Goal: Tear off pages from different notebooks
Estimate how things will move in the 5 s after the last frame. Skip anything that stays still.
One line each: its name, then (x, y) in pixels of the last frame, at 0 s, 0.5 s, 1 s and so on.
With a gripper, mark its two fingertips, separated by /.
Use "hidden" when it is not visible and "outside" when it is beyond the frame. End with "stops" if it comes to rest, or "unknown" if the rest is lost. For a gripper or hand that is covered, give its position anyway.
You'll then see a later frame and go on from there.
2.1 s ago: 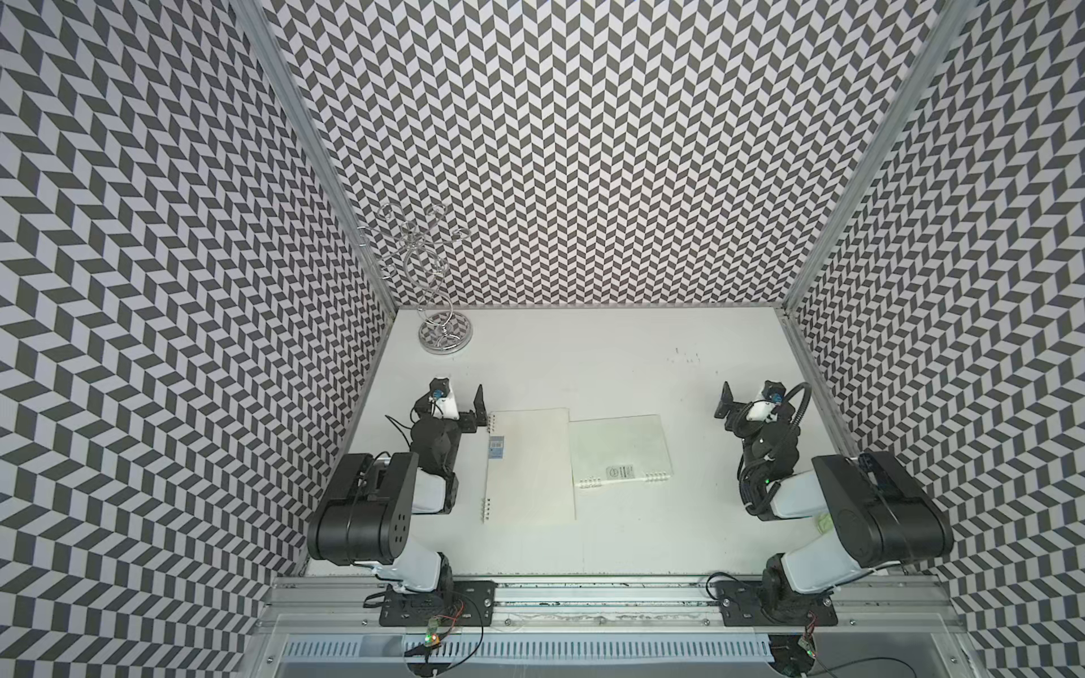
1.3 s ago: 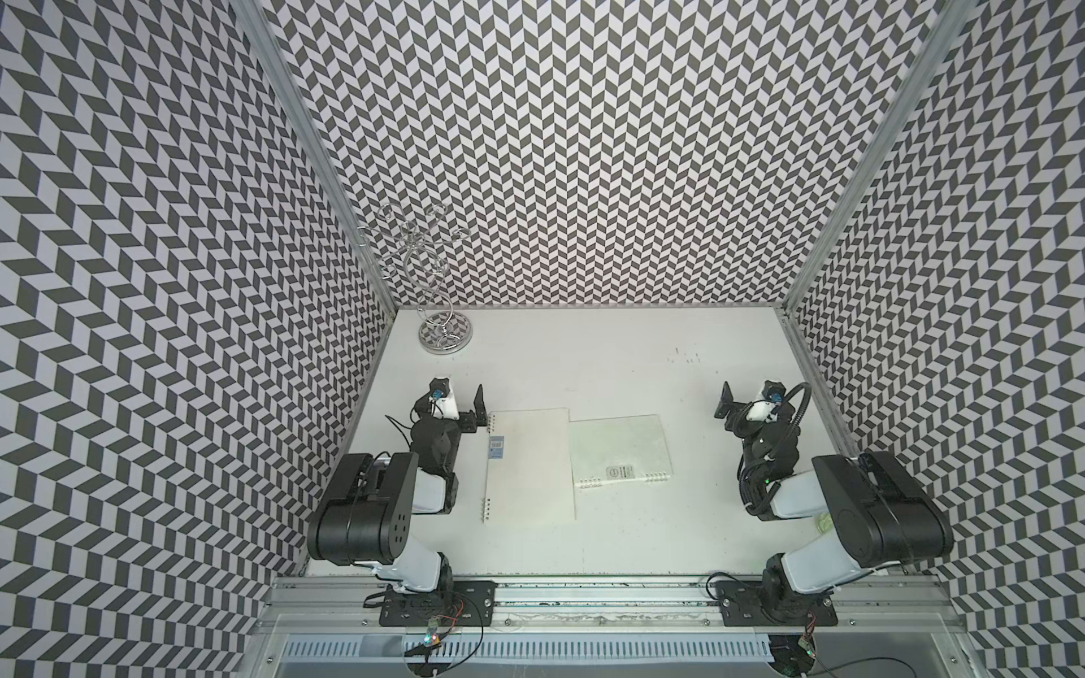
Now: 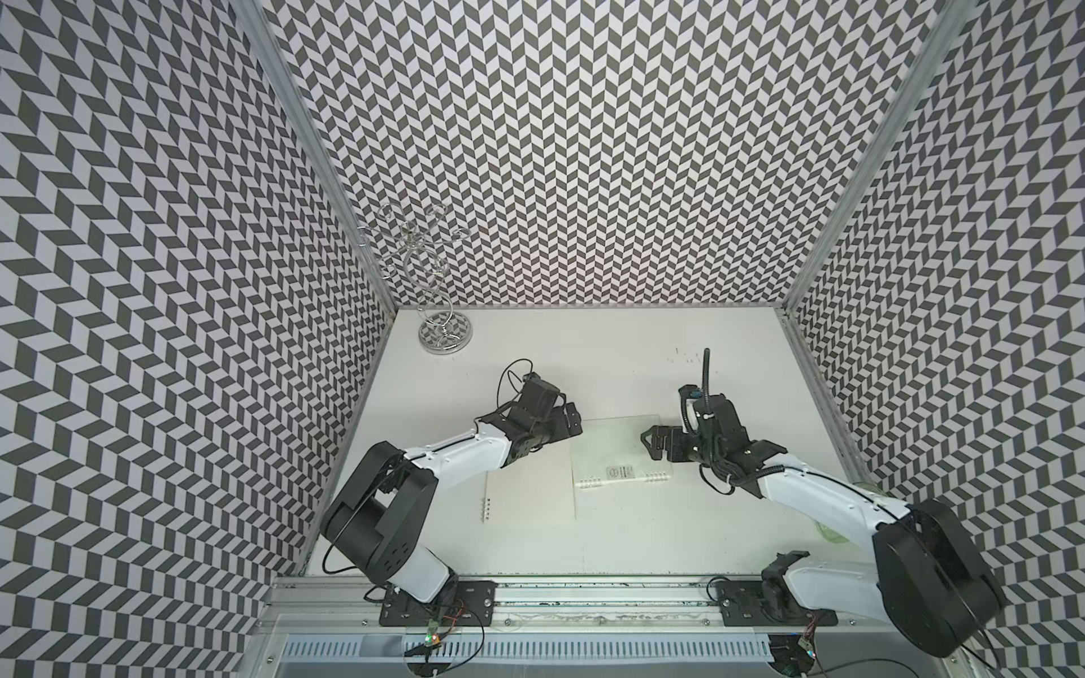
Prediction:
small pale green spiral notebook: (621, 451) (621, 451) (621, 451) (621, 451) (628, 452) (642, 455) (647, 452) (650, 447) (643, 431) stops
left gripper: (581, 425)/(573, 408) (597, 426)/(589, 407) (611, 431)/(605, 412) (620, 423)/(613, 404) (616, 435)/(610, 417) (629, 418)/(621, 401) (621, 408)/(611, 391) (649, 458)/(637, 440) (637, 398)/(624, 383) stops
right gripper: (641, 439)/(648, 432) (645, 441)/(651, 433) (651, 441)/(658, 434) (654, 441)/(661, 434) (653, 441)/(660, 434) (657, 438)/(664, 431) (662, 425)/(669, 418) (663, 428)/(670, 420) (654, 441)/(663, 432) (651, 431)/(659, 420) (658, 427)/(666, 418)

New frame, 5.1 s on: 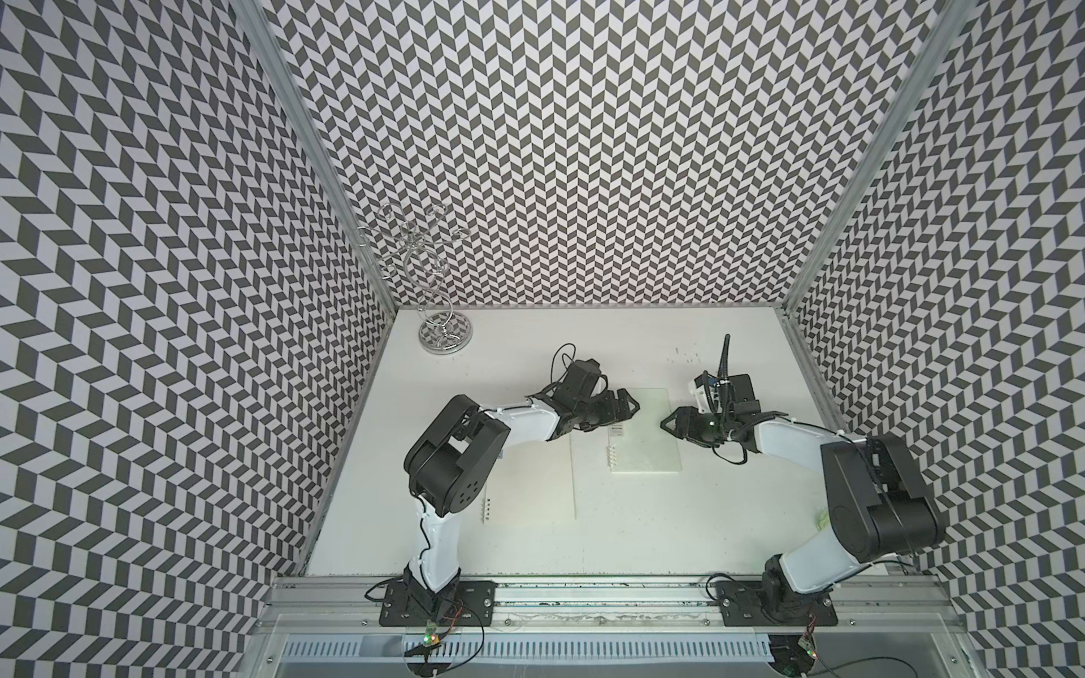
left gripper: (641, 407)/(626, 390) (640, 407)/(625, 390) (640, 407)/(624, 390) (633, 403)/(613, 387) (610, 394)/(586, 380) (606, 377)/(578, 366) (603, 374)/(578, 364) (600, 379)/(583, 370) stops
right gripper: (659, 425)/(668, 417) (657, 423)/(664, 415) (652, 414)/(658, 406) (646, 410)/(652, 402) (622, 404)/(631, 399) (607, 416)/(615, 410) (599, 425)/(607, 418) (612, 421)/(621, 414) (617, 413)/(625, 406) (606, 403)/(614, 396) (595, 400)/(602, 392)

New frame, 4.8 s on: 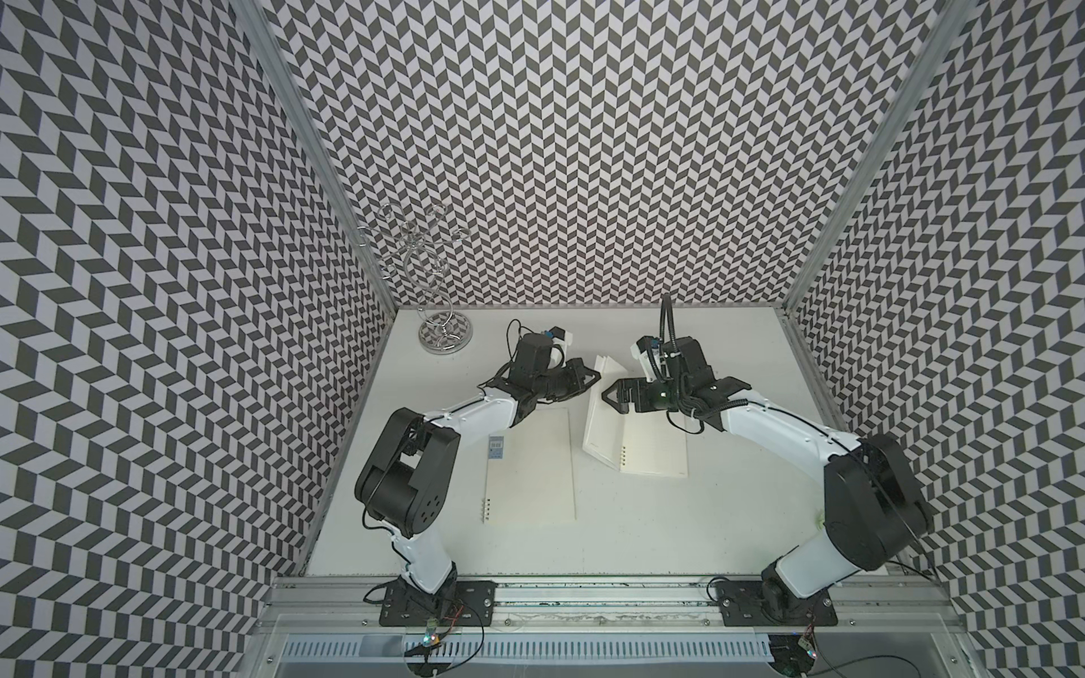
cream notebook page: (653, 432) (650, 430) (638, 424) stops
left gripper: (600, 376)/(593, 370) (594, 372)/(588, 367) (583, 368)/(577, 363) (574, 379)/(568, 373) (571, 385)/(566, 380) stops
right gripper: (602, 397)/(609, 390) (585, 404)/(592, 396) (604, 414)/(609, 403) (632, 419)/(637, 409) (637, 421)/(644, 412) (638, 423)/(645, 414) (639, 423)/(645, 414) (638, 422)/(643, 414) (637, 420)/(640, 413) (633, 413)/(636, 408) (628, 406)/(630, 401)

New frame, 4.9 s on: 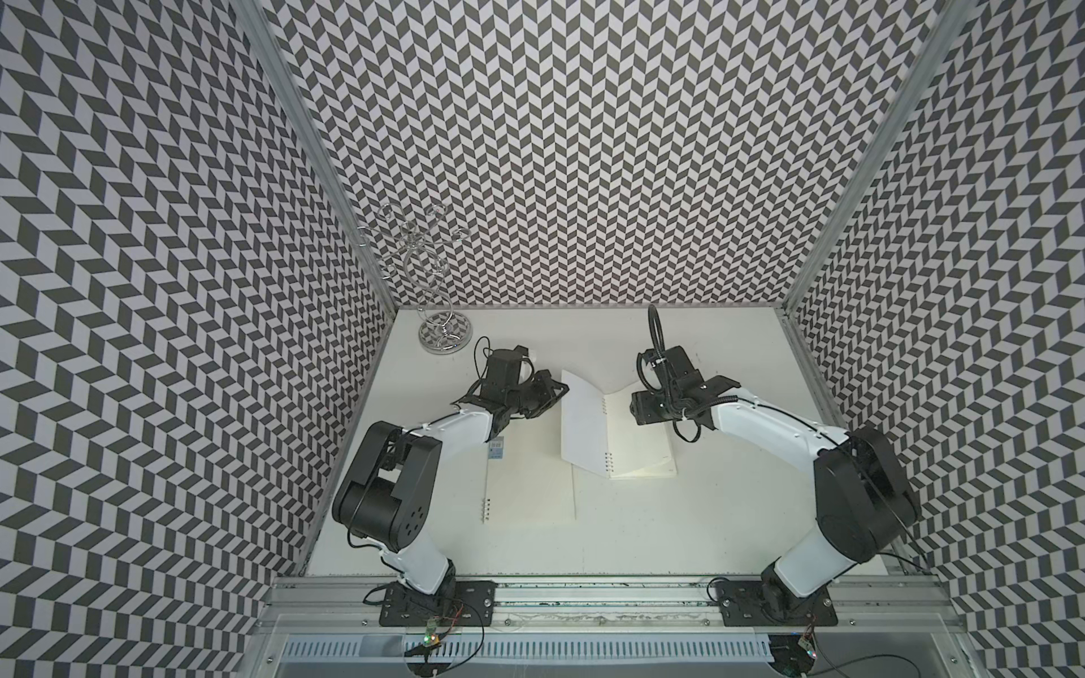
cream notebook page: (637, 429) (635, 428) (634, 427) (629, 424) (623, 424) (618, 421) (617, 419) (618, 420) (618, 422) (619, 424) (624, 429)
right gripper: (631, 408)/(632, 403) (622, 399)/(625, 394) (615, 397)/(619, 392) (609, 403)/(610, 398) (602, 396)/(605, 391) (602, 392)/(605, 387) (606, 389)/(608, 382) (604, 388)/(605, 381) (599, 388)/(601, 381) (595, 388)/(597, 381) (612, 406)/(615, 397)

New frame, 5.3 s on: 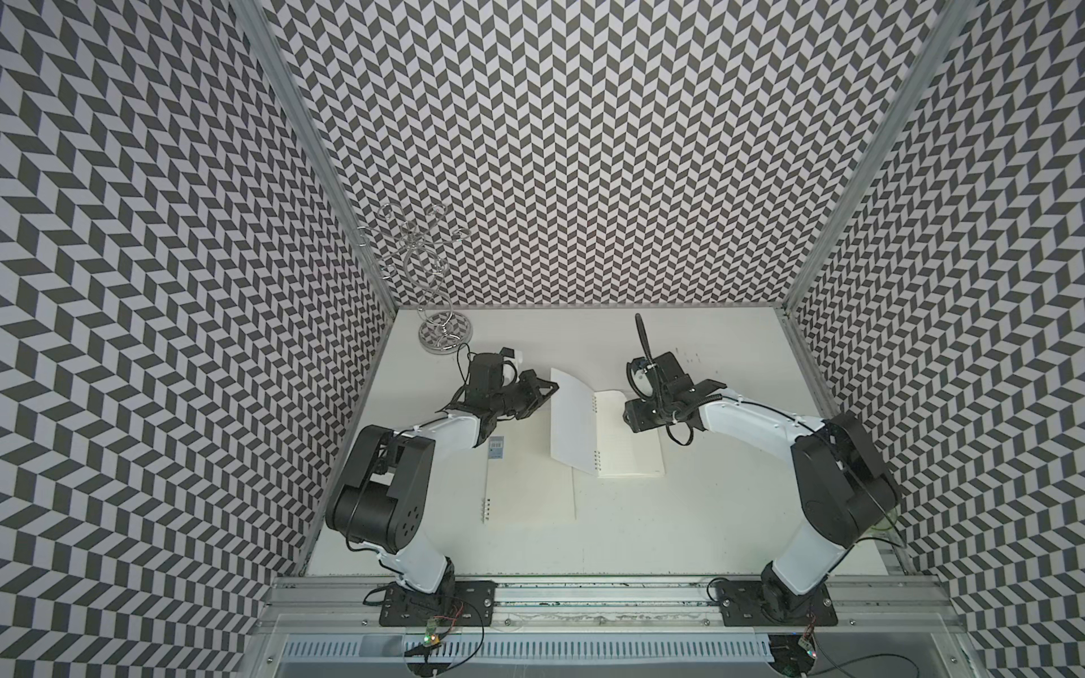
small pale green spiral notebook: (605, 427) (605, 427) (605, 427) (605, 427) (603, 428) (603, 429) (595, 423) (576, 412) (582, 402) (590, 369) (584, 348)
cream notebook page: (627, 432) (629, 432) (626, 429) (624, 427) (628, 427) (615, 429) (616, 421) (639, 400) (715, 379) (732, 400) (730, 410)
left gripper: (559, 388)/(554, 383) (559, 388)/(554, 383) (558, 388)/(553, 383) (558, 388)/(553, 383) (560, 384)/(555, 379) (560, 385)/(555, 380) (550, 383)/(545, 378) (529, 376)/(524, 371) (537, 362)/(532, 357) (548, 334)/(543, 328) (548, 314)/(541, 303)
right gripper: (624, 419)/(627, 407) (631, 412)/(636, 402) (619, 404)/(624, 399) (603, 406)/(607, 402) (610, 400)/(613, 395) (594, 422)/(598, 417) (600, 415)/(605, 411) (639, 368)/(644, 364) (709, 363)/(712, 355) (738, 381)/(744, 366) (710, 374)/(718, 362)

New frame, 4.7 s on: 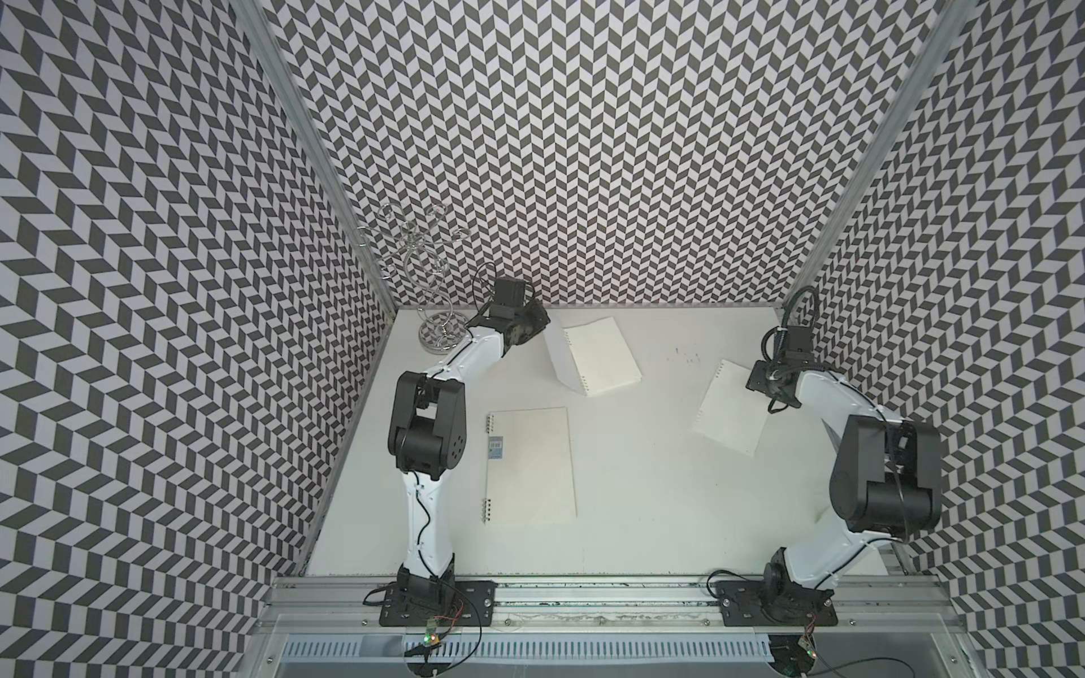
large cream spiral notebook: (529, 464) (529, 464) (529, 464) (529, 464) (529, 464) (529, 464) (549, 464) (574, 462) (587, 459) (592, 455) (595, 454)
left gripper: (549, 322)/(544, 315) (548, 309)/(540, 297) (567, 308)/(555, 293) (522, 349)/(507, 327) (515, 439)/(500, 420) (536, 436)/(519, 419) (542, 438)/(523, 424) (560, 437)/(541, 422) (573, 436)/(553, 420) (579, 434)/(556, 419) (557, 431)/(538, 441)
right gripper: (746, 386)/(753, 370) (692, 368)/(701, 358) (654, 372)/(671, 368) (622, 415)/(646, 408) (607, 449)/(629, 439) (607, 461)/(627, 449) (602, 465)/(621, 453) (599, 464)/(616, 451) (597, 460)/(614, 447) (594, 451)/(612, 440) (565, 460)/(581, 444)

